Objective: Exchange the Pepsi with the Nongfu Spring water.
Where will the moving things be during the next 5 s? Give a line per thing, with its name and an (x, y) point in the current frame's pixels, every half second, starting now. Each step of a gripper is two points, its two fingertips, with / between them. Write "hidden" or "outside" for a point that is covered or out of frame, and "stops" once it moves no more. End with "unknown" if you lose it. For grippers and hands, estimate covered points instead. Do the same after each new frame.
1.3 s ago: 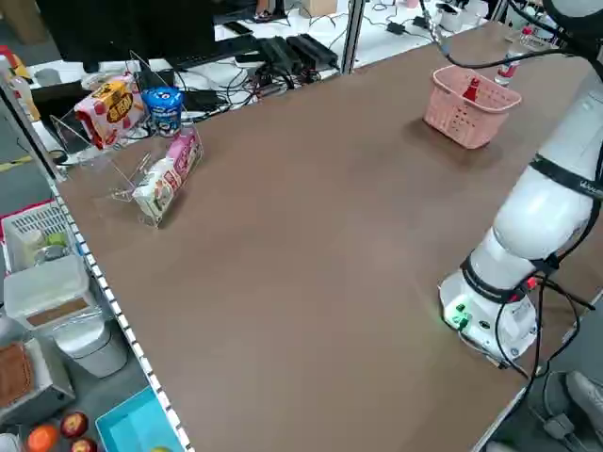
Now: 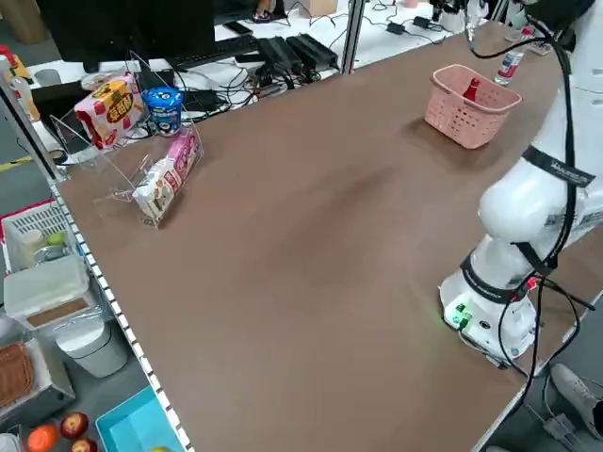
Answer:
red cola bottle: (465, 105) (465, 105) (465, 105) (465, 105) (465, 105) (465, 105) (460, 76) (454, 41) (429, 49) (390, 85) (352, 121)
clear water bottle with red cap: (512, 59) (512, 59) (512, 59) (512, 59) (512, 59) (512, 59) (512, 57) (513, 53) (510, 51) (504, 51) (498, 50)
left gripper: outside outside outside (469, 88)/(481, 82) (469, 88)/(479, 83) (469, 88)/(477, 84) (464, 59)/(472, 55) (458, 21)/(466, 18) (432, 28)/(439, 25) (391, 63)/(399, 60) (351, 99)/(359, 95)
right gripper: outside outside outside outside outside outside outside (527, 30)/(521, 25) (523, 30)/(517, 26) (517, 30)/(512, 26) (511, 30)/(506, 26)

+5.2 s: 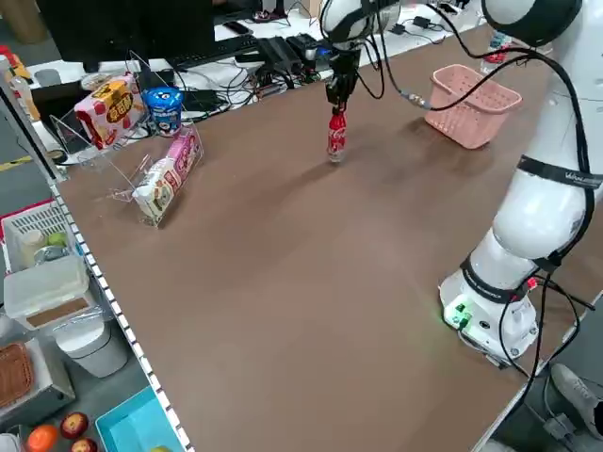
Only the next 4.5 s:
clear water bottle with red cap: (496, 50) (480, 75) (471, 91) (469, 98) (472, 100) (474, 100) stops
left gripper: (334, 113)/(343, 109) (339, 120)/(347, 116) (339, 119)/(352, 111) (337, 114)/(355, 103) outside outside outside outside outside outside
right gripper: (509, 30)/(503, 26) (492, 59)/(488, 52) (482, 80)/(481, 69) (478, 89)/(478, 77) (476, 91)/(476, 80) outside outside outside outside outside

